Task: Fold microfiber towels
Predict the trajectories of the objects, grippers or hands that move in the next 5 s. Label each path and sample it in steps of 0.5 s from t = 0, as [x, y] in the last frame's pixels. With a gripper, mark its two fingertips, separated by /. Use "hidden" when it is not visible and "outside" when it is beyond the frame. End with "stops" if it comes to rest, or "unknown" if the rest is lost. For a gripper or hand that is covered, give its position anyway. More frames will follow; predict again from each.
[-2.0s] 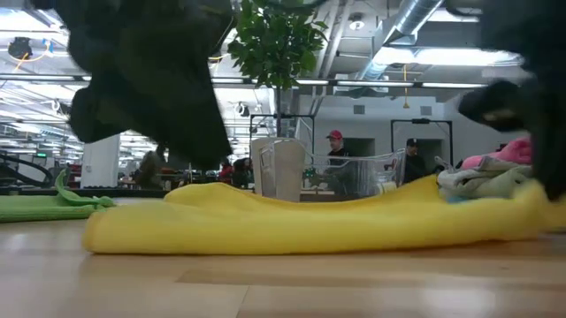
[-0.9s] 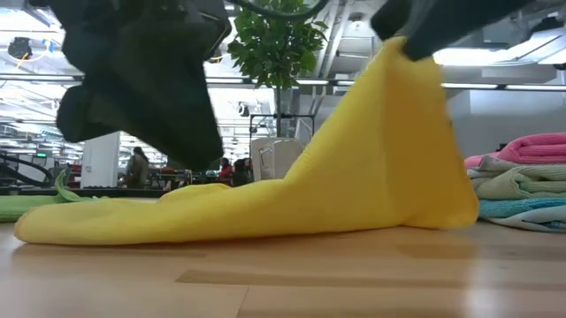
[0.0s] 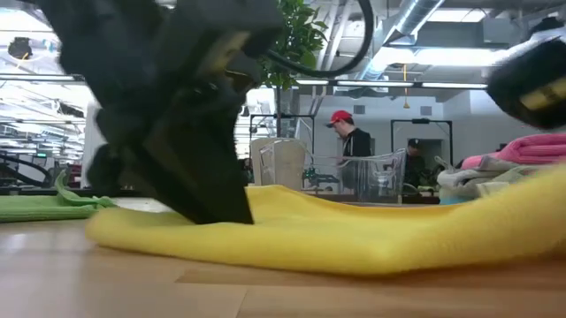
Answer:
yellow microfiber towel: [349, 230] [389, 216] [389, 220] [389, 224] [389, 228] [386, 237] [399, 221] [399, 199] [398, 185] [389, 190] [374, 205]
robot's left gripper: [221, 243]/[233, 239] [254, 218]/[263, 214] [356, 83]/[363, 75] [505, 221]/[505, 221] [477, 54]/[477, 54] [476, 217]/[476, 217] [446, 227]/[446, 227] outside [194, 59]/[194, 59] [236, 203]/[236, 203] [248, 226]/[248, 226]
robot's right gripper: outside outside outside outside outside outside outside outside/[422, 1] [500, 134]/[483, 139] [383, 73]/[373, 79] [297, 144]/[291, 146]

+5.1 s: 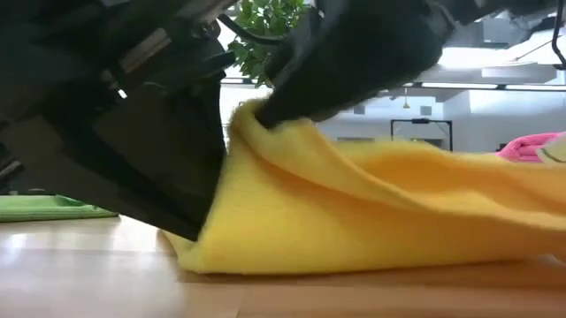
yellow microfiber towel: [371, 208] [364, 208] [348, 204] [347, 213] [352, 226] [360, 237] [367, 249] [382, 250] [410, 233] [407, 208] [394, 203]
robot's left gripper: [248, 227]/[248, 227] [239, 147]/[239, 147] [234, 52]/[234, 52] [228, 105]/[228, 105] [209, 110]/[209, 110] [207, 105]/[207, 105] [190, 107]/[190, 107] [200, 101]/[200, 101] [202, 96]/[202, 96] [200, 93]/[200, 93] [197, 73]/[197, 73]
robot's right gripper: [275, 130]/[271, 132] [251, 130]/[247, 132] [230, 112]/[223, 118] [265, 89]/[241, 114] outside/[503, 93] outside outside outside outside [525, 183]/[517, 185] [467, 186]/[458, 189]

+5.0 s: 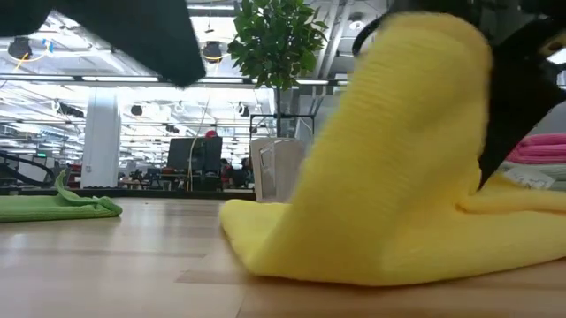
yellow microfiber towel: [394, 203] [389, 216] [385, 219] [376, 225] [366, 225] [363, 225] [365, 234] [370, 239] [377, 241] [383, 244] [387, 245]
robot's left gripper: [197, 73]/[197, 73] outside outside [477, 114]/[477, 114] [308, 151]/[308, 151] [309, 4]/[309, 4] [424, 137]/[424, 137] [348, 244]/[348, 244] [363, 255]/[363, 255] [383, 263]/[383, 263] [386, 264]/[386, 264]
robot's right gripper: [467, 186]/[458, 189] [487, 243]/[465, 244] [475, 236]/[446, 238] [461, 231]/[434, 234] [462, 232]/[434, 234] [462, 231]/[434, 234] [457, 227]/[430, 231] [460, 219]/[432, 224] [522, 105]/[475, 127] outside/[534, 150] [528, 229]/[483, 219]

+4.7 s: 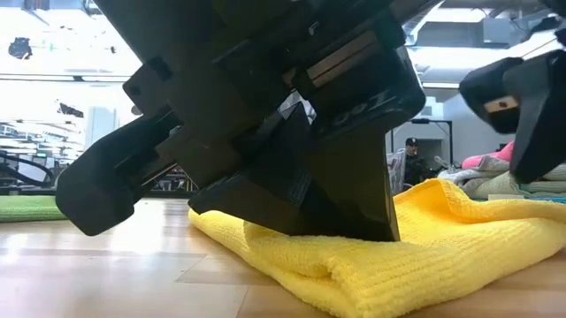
robot's left gripper: [383, 263]/[383, 263] [387, 264]/[387, 264] [386, 263]/[386, 263] [385, 265]/[385, 265] [385, 265]/[385, 265] [385, 270]/[385, 270] [385, 269]/[385, 269] [386, 269]/[386, 269] [392, 273]/[392, 273] stops
robot's right gripper: outside/[515, 177] [530, 237]/[492, 228] [503, 189]/[495, 189] [501, 223]/[490, 219] outside outside/[534, 234] [539, 219]/[524, 216] outside/[563, 120] [537, 205]/[517, 204] [520, 238]/[506, 233] [541, 143]/[523, 145]

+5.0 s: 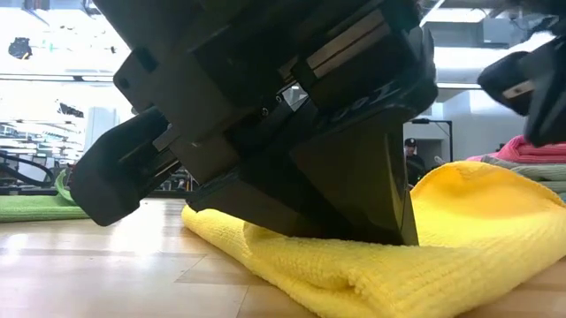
yellow microfiber towel: [394, 243] [392, 245] [390, 246] [389, 247] [389, 247] [381, 243] [376, 242] [376, 241] [376, 238] [369, 238] [365, 228]
robot's left gripper: [396, 275]/[396, 275] [401, 275]/[401, 275] [449, 217]/[449, 217] [364, 84]/[364, 84] [375, 181]/[375, 181] [335, 249]/[335, 249] [332, 245]/[332, 245] outside [507, 82]/outside [409, 224]/outside [356, 269]/[463, 303]
robot's right gripper: [541, 143]/[523, 145] [480, 168]/[466, 170] [446, 214]/[438, 212] [436, 168]/[429, 170] [471, 111]/[460, 117] [470, 225]/[461, 224] [441, 186]/[437, 187] [558, 17]/[530, 30] outside outside/[517, 252] [547, 264]/[499, 250]

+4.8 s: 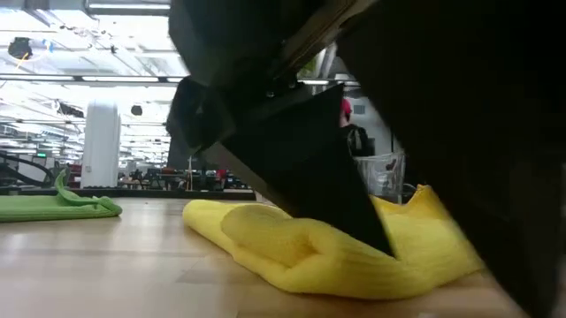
yellow microfiber towel: [358, 240] [376, 209] [394, 178] [380, 168] [332, 181] [292, 168] [341, 155] [411, 185] [318, 199] [269, 201] [240, 208]
robot's left gripper: [377, 267]/[530, 307] [356, 274]/[381, 283] [469, 149]/[470, 149] [437, 72]/[437, 72] [336, 103]/[336, 103] [282, 94]/[282, 94] [335, 59]/[335, 59] [385, 43]/[385, 43] [276, 143]/[276, 143] [235, 134]/[235, 134] [174, 212]/[174, 212]
robot's right gripper: [564, 261]/[504, 244] [529, 263]/[506, 256] [563, 170]/[558, 170] [466, 125]/[465, 125] [394, 142]/[392, 143] [358, 127]/[356, 128] [411, 117]/[411, 118] [508, 86]/[506, 87] [370, 122]/[370, 122] [323, 113]/[322, 113] [268, 145]/[268, 145]

